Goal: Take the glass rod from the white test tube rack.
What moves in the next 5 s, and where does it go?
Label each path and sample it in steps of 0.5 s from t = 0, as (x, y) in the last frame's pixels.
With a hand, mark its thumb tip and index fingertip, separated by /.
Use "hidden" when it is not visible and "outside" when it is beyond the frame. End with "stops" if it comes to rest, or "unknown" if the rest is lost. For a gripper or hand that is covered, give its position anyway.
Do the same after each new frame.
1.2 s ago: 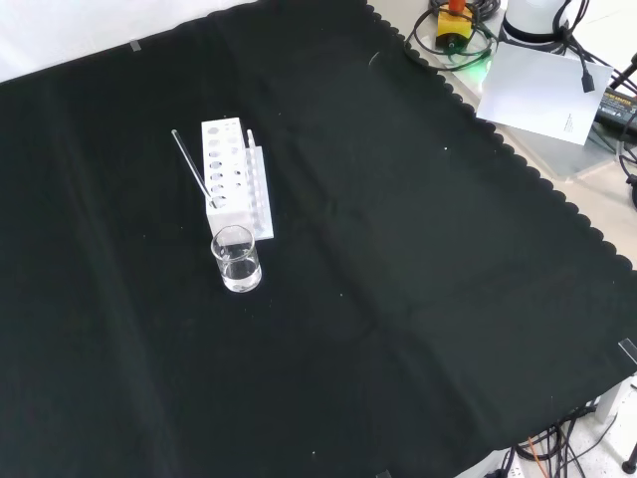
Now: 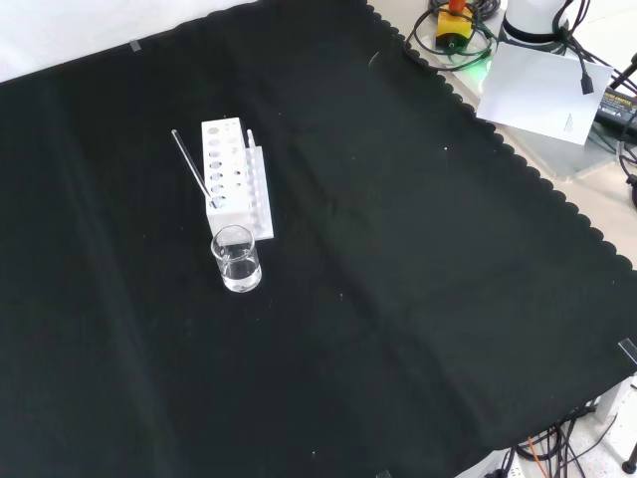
white robot hand: outside outside outside (225, 17)/(144, 0) (217, 37)/(137, 22) (204, 71)/(124, 59) (199, 94)/(123, 86) (200, 110)/(130, 106) (201, 125)/(136, 126) (198, 136)/(143, 140) (192, 143)/(150, 150)

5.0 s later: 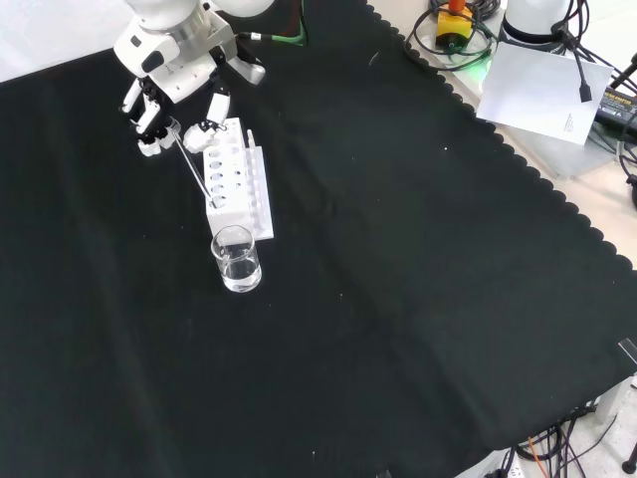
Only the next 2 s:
glass rod: (200, 178) (200, 178) (200, 177) (194, 163) (185, 143)
white robot hand: (192, 143)/(150, 150) (196, 146)/(161, 154) (193, 142)/(172, 146) (191, 119)/(171, 121) (189, 92)/(168, 92)

